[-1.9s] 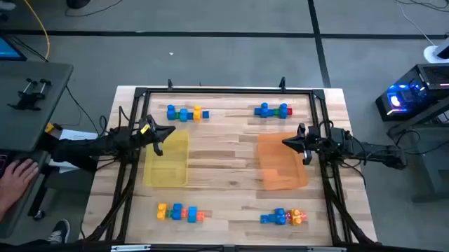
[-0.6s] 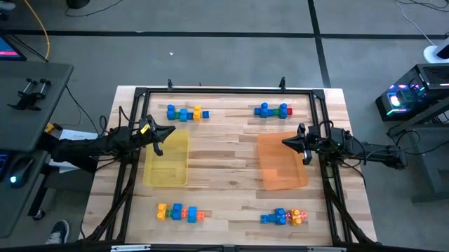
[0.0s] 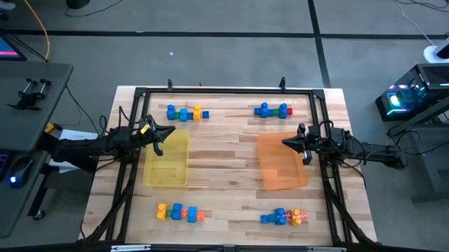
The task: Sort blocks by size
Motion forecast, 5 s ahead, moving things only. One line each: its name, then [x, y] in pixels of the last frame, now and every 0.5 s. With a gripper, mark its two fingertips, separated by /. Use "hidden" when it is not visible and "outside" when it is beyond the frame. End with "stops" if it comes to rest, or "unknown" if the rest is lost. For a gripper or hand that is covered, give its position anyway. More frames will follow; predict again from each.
robot's left gripper: [175, 128]/[175, 128] [175, 128]/[175, 128] [175, 128]/[175, 128] [175, 128]/[175, 128] [175, 128]/[175, 128] [175, 128]/[175, 128] [175, 128]/[175, 128] [175, 128]/[175, 128] [159, 102]/[159, 102] [155, 89]/[156, 89] [162, 99]/[165, 99]

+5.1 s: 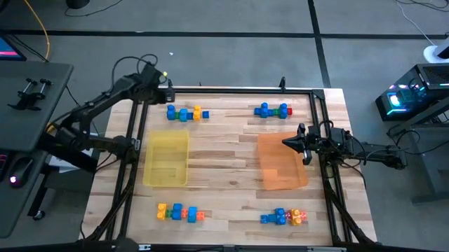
large blue block: [171, 113] [171, 113] [171, 108] [170, 101] [169, 103] [164, 144] [162, 162] [162, 164] stops
robot's left gripper: [163, 102]/[167, 102] [166, 110]/[176, 109] [166, 109]/[176, 108] [169, 106]/[172, 106] [170, 103]/[174, 103] [163, 153]/[167, 153] [172, 141]/[183, 142] [182, 111]/[194, 113] [180, 104]/[192, 106] [212, 96]/[221, 98] [202, 87]/[208, 93]

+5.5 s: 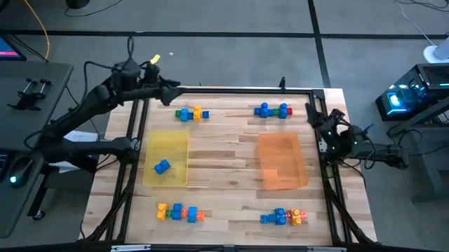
large blue block: [283, 111] [283, 111] [283, 111] [283, 111] [288, 110] [248, 97] [199, 128] [186, 140] [182, 147] [179, 155] [178, 156]
small green block: [276, 112] [276, 112] [276, 112] [276, 113] [279, 116] [282, 119] hidden hidden hidden [282, 119] [282, 119]
small red block: [289, 111] hidden [289, 111] [289, 111] [299, 111] [302, 112] hidden hidden hidden [302, 112] [302, 112]
robot's left gripper: [180, 83]/[186, 88] [182, 75]/[187, 81] [182, 79]/[186, 86] [182, 79]/[186, 86] [182, 75]/[186, 82] [182, 70]/[185, 77] [181, 69]/[185, 76] [181, 69]/[185, 76] [181, 69]/[185, 77] [184, 92]/[194, 95] [177, 107]/[188, 111]
robot's right gripper: [305, 103]/[305, 103] [287, 108]/[287, 108] [278, 109]/[285, 108] [279, 112]/[288, 111] [285, 109]/[290, 108] [243, 99]/[246, 99] [195, 132]/[197, 129] [174, 141]/[176, 133] [202, 130]/[203, 119] [238, 123]/[241, 113] [257, 114]/[267, 108]

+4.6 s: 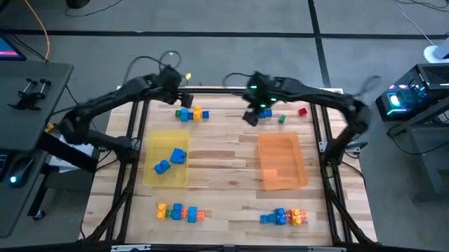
large blue block: [184, 115] [184, 115] [184, 115] [184, 115] [184, 115] [184, 114] [184, 113] [184, 113] [166, 144] [162, 150] [161, 150]
robot's left gripper: [177, 98]/[189, 101] [177, 108]/[188, 111] [177, 113]/[189, 114] [181, 112]/[190, 113] [180, 111]/[188, 112] [181, 114]/[189, 115] [181, 108]/[184, 108] [181, 113]/[184, 114] [160, 137]/[165, 140] [169, 141]/[178, 147] [148, 188]/[162, 189]
robot's right gripper: [243, 119]/[249, 109] [258, 114]/[267, 109] [258, 115]/[267, 109] [258, 115]/[267, 109] [258, 115]/[267, 109] [258, 115]/[267, 109] [258, 115]/[267, 109] [258, 114]/[267, 108] [258, 114]/[267, 108] [258, 114]/[267, 108] [255, 120]/[263, 115]

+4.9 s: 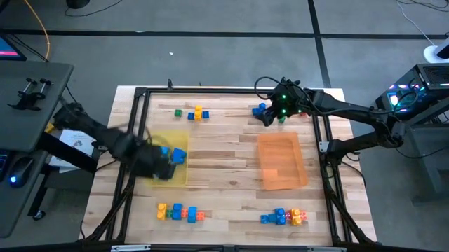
large yellow block: [162, 211] [162, 211] [162, 211] [162, 211] [162, 204] [161, 193] hidden [175, 177] stops
robot's left gripper: [152, 179]/[166, 181] [147, 195]/[160, 198] [150, 204]/[162, 208] [153, 209]/[165, 212] [158, 207]/[164, 208] [157, 194]/[161, 195] [159, 163]/[163, 165] [164, 156]/[175, 161] stops
robot's right gripper: [256, 117]/[264, 112] [245, 144]/[251, 138] [246, 162]/[253, 157] [247, 164]/[253, 158] [247, 164]/[254, 157] [248, 165]/[254, 157] [247, 165]/[254, 157] [254, 194]/[256, 184] [276, 222]/[288, 215] [274, 214]/[288, 209] [277, 211]/[287, 208]

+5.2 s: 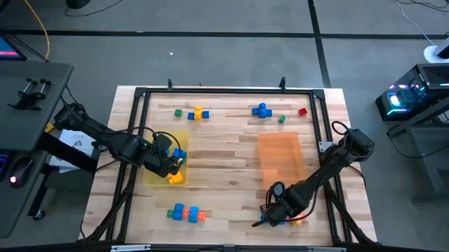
large blue block: [280, 216] [280, 216] [262, 198] [229, 170] [185, 154] [176, 155] [178, 168] [179, 162] stops
robot's left gripper: [167, 155]/[178, 161] [167, 155]/[178, 161] [166, 152]/[176, 159] [179, 150]/[184, 159] [175, 141]/[174, 152] [172, 134]/[172, 145] stops
robot's right gripper: [275, 213]/[285, 210] [276, 211]/[283, 210] [280, 205]/[285, 203] [222, 168]/[225, 165] [186, 149]/[189, 146] [173, 145]/[176, 142] [178, 141]/[180, 138] [240, 187]/[242, 175] [280, 213]/[284, 201] [300, 215]/[310, 211] [296, 213]/[306, 209]

